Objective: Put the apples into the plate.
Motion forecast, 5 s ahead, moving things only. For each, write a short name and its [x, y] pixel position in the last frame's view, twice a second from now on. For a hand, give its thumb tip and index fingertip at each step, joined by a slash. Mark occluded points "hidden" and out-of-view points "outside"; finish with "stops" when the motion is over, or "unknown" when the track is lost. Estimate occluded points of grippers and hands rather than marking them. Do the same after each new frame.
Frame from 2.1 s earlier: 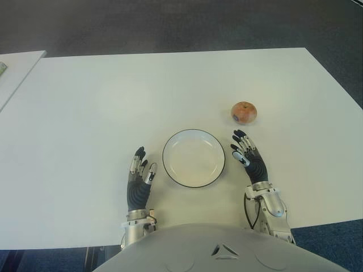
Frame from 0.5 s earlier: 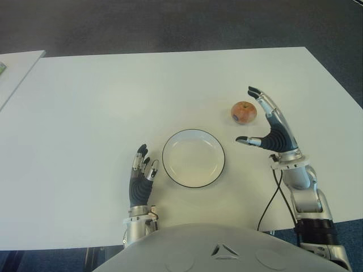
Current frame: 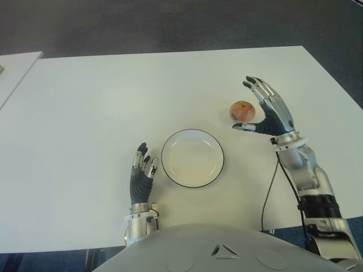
right robot hand: [233, 127]/[246, 76] [227, 111]/[235, 75] [227, 110]/[235, 79] [227, 109]/[235, 82] [228, 109]/[236, 85] [230, 111]/[238, 88] [231, 113]/[239, 91] [231, 115]/[239, 93] [229, 118]/[237, 96] stops

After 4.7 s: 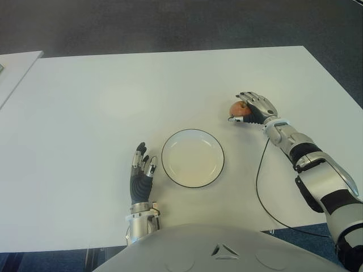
red apple: [242, 112] [242, 112] [242, 112] [242, 112] [242, 112] [241, 112] [241, 112] [241, 112] [242, 111] [242, 109] [238, 100]
right robot hand: [228, 119]/[236, 96] [228, 119]/[237, 95] [228, 119]/[238, 95] [227, 118]/[238, 99] [227, 120]/[238, 100] [227, 120]/[237, 101] [226, 120]/[237, 101] [226, 120]/[238, 101] [227, 119]/[238, 100] [228, 117]/[238, 99] [224, 110]/[233, 89]

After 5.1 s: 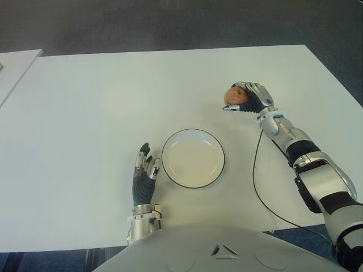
red apple: [237, 97] [230, 99] [220, 109] [210, 118] [201, 130] [194, 144] [192, 153] [191, 157] [190, 162] stops
right robot hand: [223, 109]/[231, 87] [218, 112]/[223, 87] [210, 125]/[211, 97] [203, 138]/[199, 106] [196, 152]/[188, 117] [191, 168]/[180, 132] [190, 178]/[177, 141] [190, 182]/[176, 146] [189, 185]/[175, 150] [192, 185]/[176, 151] [194, 185]/[177, 152]

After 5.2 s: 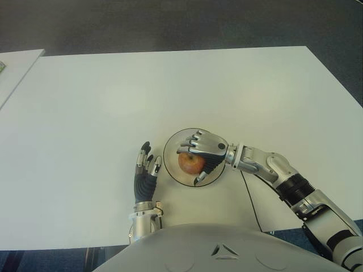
red apple: [193, 161] [192, 159] [192, 158] [192, 158] [195, 155] [197, 154] [195, 158] [194, 166] [196, 167] stops
right robot hand: [194, 185]/[177, 152] [193, 181]/[177, 150] [192, 181]/[176, 149] [193, 181]/[177, 148] [195, 178]/[181, 145] [194, 171]/[184, 138] [192, 163]/[181, 130] [195, 159]/[182, 127] [199, 149]/[187, 119] [216, 131]/[208, 107] [247, 107]/[243, 92]

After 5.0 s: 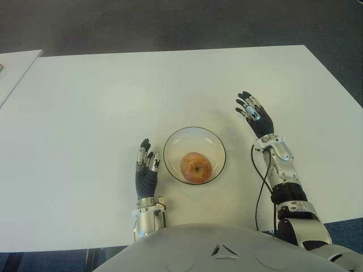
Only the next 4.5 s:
left robot hand: [158, 152]/[147, 139] [157, 153]/[146, 139] [154, 154]/[144, 140] [153, 156]/[143, 142] [153, 159]/[143, 143] [154, 161]/[144, 146] stops
right robot hand: [247, 107]/[243, 92] [252, 113]/[247, 104] [252, 120]/[245, 109] [247, 128]/[242, 113] [239, 136]/[237, 116] [234, 141]/[229, 118] [235, 142]/[231, 119] [236, 144]/[235, 120] stops

